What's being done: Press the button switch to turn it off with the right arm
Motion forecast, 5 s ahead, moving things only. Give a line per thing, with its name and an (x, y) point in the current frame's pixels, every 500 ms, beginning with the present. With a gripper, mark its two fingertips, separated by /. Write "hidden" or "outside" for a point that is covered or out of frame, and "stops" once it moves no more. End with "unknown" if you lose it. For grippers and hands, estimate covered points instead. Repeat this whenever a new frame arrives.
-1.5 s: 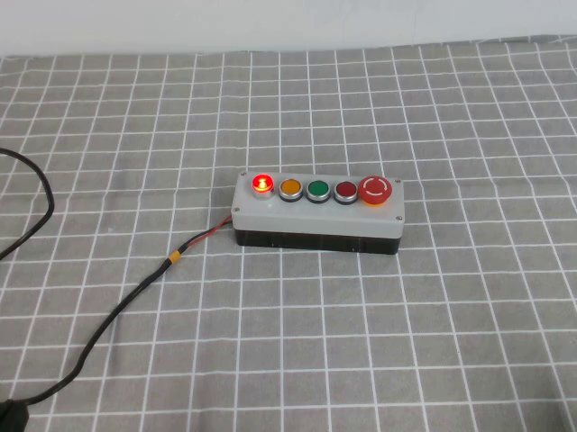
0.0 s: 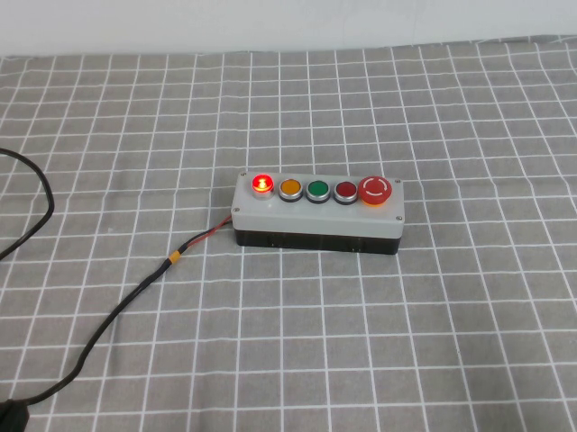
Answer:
robot's right gripper: outside outside outside (548, 69)/(548, 69) (293, 143)/(293, 143) (265, 171)/(265, 171) (266, 172)/(266, 172) (263, 169)/(263, 169) (271, 176)/(271, 176) (268, 179)/(268, 179) (273, 103)/(273, 103)

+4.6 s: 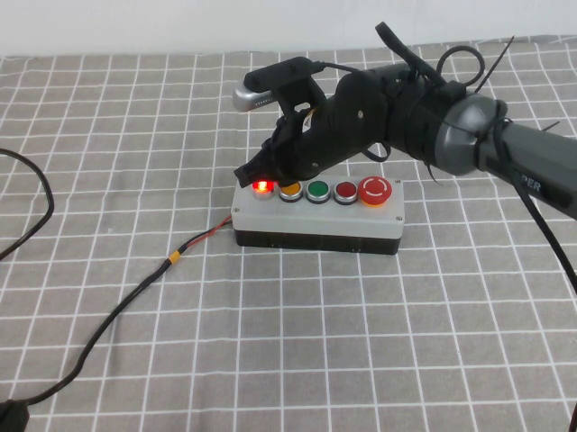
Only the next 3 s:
robot's right gripper: (268, 178)/(268, 178) (286, 53)/(286, 53) outside outside outside outside outside

